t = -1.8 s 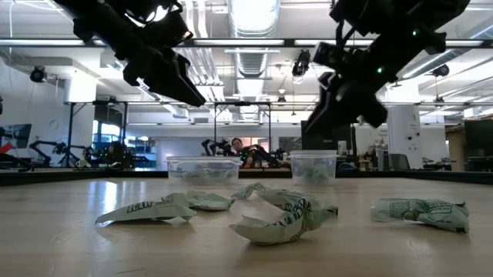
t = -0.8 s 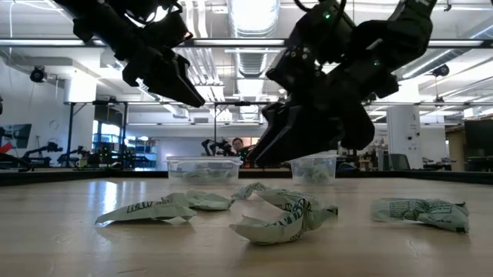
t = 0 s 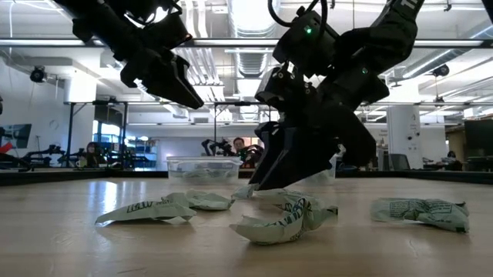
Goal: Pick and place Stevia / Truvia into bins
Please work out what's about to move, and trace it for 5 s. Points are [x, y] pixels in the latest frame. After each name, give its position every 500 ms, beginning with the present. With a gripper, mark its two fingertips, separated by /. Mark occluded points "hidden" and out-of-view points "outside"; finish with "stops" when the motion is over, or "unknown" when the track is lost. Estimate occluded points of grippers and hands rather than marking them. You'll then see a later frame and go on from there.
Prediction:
small crumpled green stevia packet: [250, 192] [251, 185] [272, 153] [303, 137] [309, 145] [311, 156] [311, 163] stops
robot's left gripper: [201, 105]/[198, 107] [201, 105]/[198, 107] [201, 105]/[198, 107] [201, 105]/[198, 107] [201, 105]/[199, 107] [201, 105]/[198, 107] [201, 105]/[198, 107] [199, 104]/[194, 103] [195, 112]/[182, 110] [220, 160]/[209, 162] [213, 174]/[199, 174]
robot's right gripper: [261, 191]/[252, 188] [257, 184]/[257, 184] [281, 148]/[281, 148] [308, 131]/[308, 131] [314, 143]/[314, 143] [316, 148]/[316, 147] [314, 139]/[317, 133] [317, 125]/[315, 121] [325, 120]/[320, 117] stops

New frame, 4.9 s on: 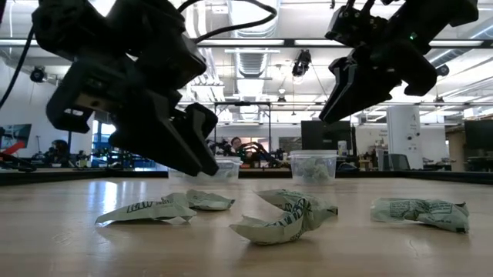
crumpled green stevia packet: [202, 201] [199, 200] [198, 199] [208, 195] [212, 189] [208, 185] [208, 185] [208, 185] [208, 185] [207, 185] [207, 180]
robot's left gripper: [214, 173]/[201, 174] [207, 194]/[193, 195] [197, 202]/[181, 204] [190, 203]/[189, 203] [226, 154]/[226, 155] [214, 128]/[213, 128] [212, 162]/[205, 170] [208, 171]/[200, 176] [200, 179]/[193, 184] [201, 198]/[196, 203] [199, 201]/[199, 202]

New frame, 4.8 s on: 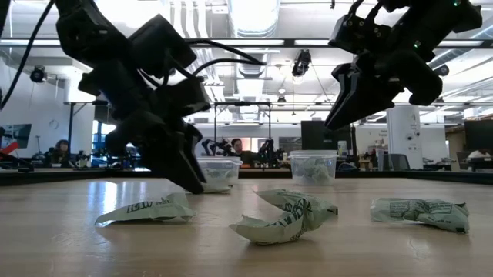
crumpled green stevia packet: [207, 185] [206, 173] [205, 161] [203, 149] [200, 163] [199, 169] stops
robot's left gripper: [200, 200]/[196, 203] [204, 194]/[204, 194] [210, 132]/[210, 132] [198, 151]/[198, 151] [198, 152]/[198, 153] [199, 143]/[201, 149] [202, 108]/[203, 113] [202, 103]/[202, 108] [198, 108]/[197, 112] stops
robot's right gripper: [330, 128]/[328, 127] [330, 128]/[328, 127] [330, 129]/[328, 127] [329, 128]/[327, 127] [331, 130]/[329, 129] [329, 129]/[327, 128] [331, 86]/[325, 88] [325, 99]/[308, 104] [298, 148]/[271, 154] [291, 194]/[262, 194] [290, 204]/[263, 202]

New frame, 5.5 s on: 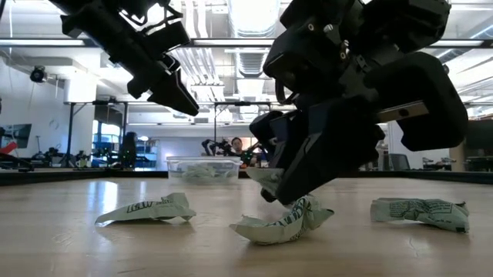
crumpled green stevia packet: [280, 187] [285, 141] [292, 109] [307, 127] [307, 134] [311, 137] [314, 138] [314, 147] [314, 155] stops
robot's left gripper: [196, 108]/[196, 113] [197, 108]/[196, 113] [196, 108]/[196, 113] [197, 108]/[196, 113] [197, 108]/[196, 113] [197, 108]/[196, 113] [197, 108]/[196, 113] [197, 108]/[196, 113] [197, 109]/[196, 113] [197, 110]/[196, 114] [195, 88]/[182, 81]
robot's right gripper: [281, 196]/[270, 195] [283, 164]/[279, 164] [285, 107]/[284, 106] [301, 132]/[300, 131] [301, 138]/[301, 137] [304, 139]/[304, 138] [309, 142]/[309, 141] [310, 144]/[310, 142] [310, 144]/[311, 138] [306, 121]/[307, 117] [308, 107]/[306, 106]

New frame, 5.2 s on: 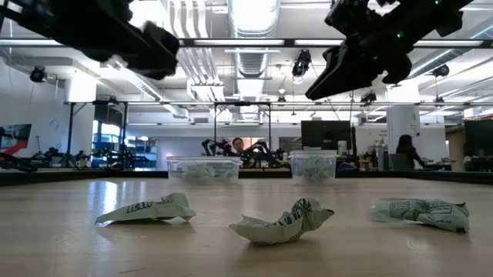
tapered green stevia packet: [148, 210] [148, 210] [148, 210] [148, 210] [148, 210] [146, 210] [147, 209] [172, 176] [201, 132] [211, 119] [210, 141]
robot's left gripper: [177, 66]/[154, 55] [162, 78]/[125, 68] [181, 144]/[145, 143] [188, 167]/[153, 169] [184, 203]/[150, 211] [173, 213]/[139, 222] [162, 216]/[153, 218] [187, 191]/[183, 193] [208, 131]/[207, 132] [215, 119]/[214, 120] [213, 135]/[213, 136]
robot's right gripper: [311, 98]/[308, 97] [312, 95]/[309, 94] [315, 99]/[312, 98] [315, 99]/[312, 99] [316, 101]/[313, 101] stops

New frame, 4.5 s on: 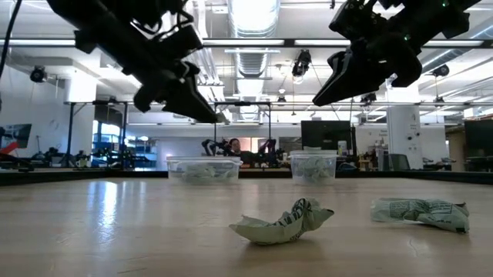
tapered green stevia packet: [211, 119] [210, 141] [210, 163] [210, 168] stops
robot's left gripper: [215, 119]/[214, 120] [213, 135]/[213, 136] [213, 144]/[213, 144] [212, 140]/[212, 145] [214, 132]/[215, 137] [212, 127]/[213, 131] stops
robot's right gripper: [317, 104]/[315, 104] [317, 104]/[315, 104] [317, 105]/[316, 104] [318, 105]/[316, 104] [327, 92]/[322, 95] [391, 62]/[377, 68] [461, 91]/[429, 97] [415, 129]/[394, 133] [413, 137]/[365, 145] [441, 213]/[373, 205] [434, 219]/[376, 210]

